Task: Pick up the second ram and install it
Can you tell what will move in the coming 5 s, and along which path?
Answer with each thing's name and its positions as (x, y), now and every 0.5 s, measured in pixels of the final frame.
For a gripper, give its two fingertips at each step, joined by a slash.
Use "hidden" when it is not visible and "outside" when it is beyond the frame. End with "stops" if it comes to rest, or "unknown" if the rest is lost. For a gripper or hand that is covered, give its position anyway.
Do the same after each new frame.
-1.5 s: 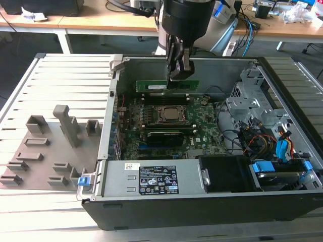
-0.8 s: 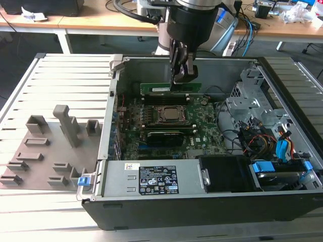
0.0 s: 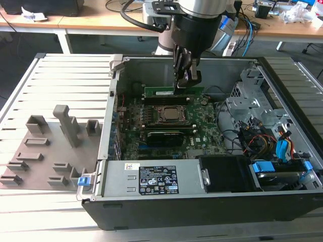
green RAM stick: (174, 92) (176, 93) (178, 94) (180, 96) (182, 96) (182, 96) (182, 97) (181, 100) (181, 102) stops
black robot gripper: (178, 94)/(179, 91) (180, 95)/(181, 92) (183, 97)/(183, 93) (185, 98)/(185, 95) (186, 98)/(187, 95) (186, 98)/(187, 95) (186, 99)/(187, 96) (186, 102)/(186, 99) (185, 104)/(186, 101) stops

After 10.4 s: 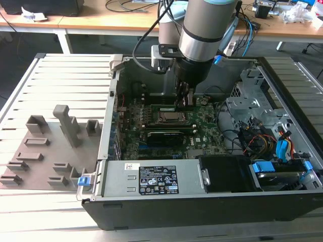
green RAM stick: (176, 109) (174, 111) (173, 112) (173, 113) (173, 115) (172, 117) (171, 119) (170, 122) stops
black robot gripper: (179, 111)/(179, 108) (178, 113)/(178, 110) (177, 115)/(177, 111) (177, 115)/(177, 112) (176, 117)/(177, 114) (175, 119)/(175, 116) (174, 121)/(174, 118) (173, 124)/(173, 121) stops

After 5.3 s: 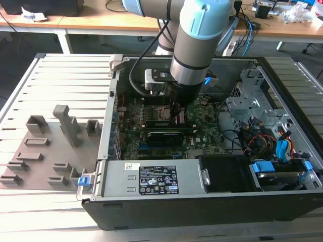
black robot gripper: (172, 126)/(173, 123) (172, 126)/(173, 123) (172, 126)/(173, 122) (173, 127)/(173, 122) (173, 122)/(174, 118) (174, 118)/(174, 113) (174, 116)/(174, 112) (178, 115)/(178, 112) (184, 115)/(184, 113) (189, 118)/(189, 116) (190, 121)/(190, 119)

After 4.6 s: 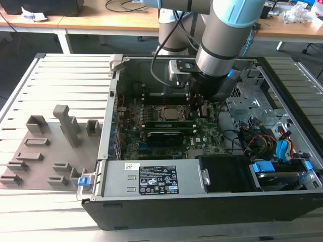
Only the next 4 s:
black robot gripper: (190, 119)/(190, 117) (190, 121)/(190, 119) (188, 122)/(188, 120) (182, 122)/(182, 119) (164, 122)/(165, 119) (161, 122)/(162, 119) (163, 120)/(163, 118) (167, 113)/(167, 111) (170, 108)/(170, 106)

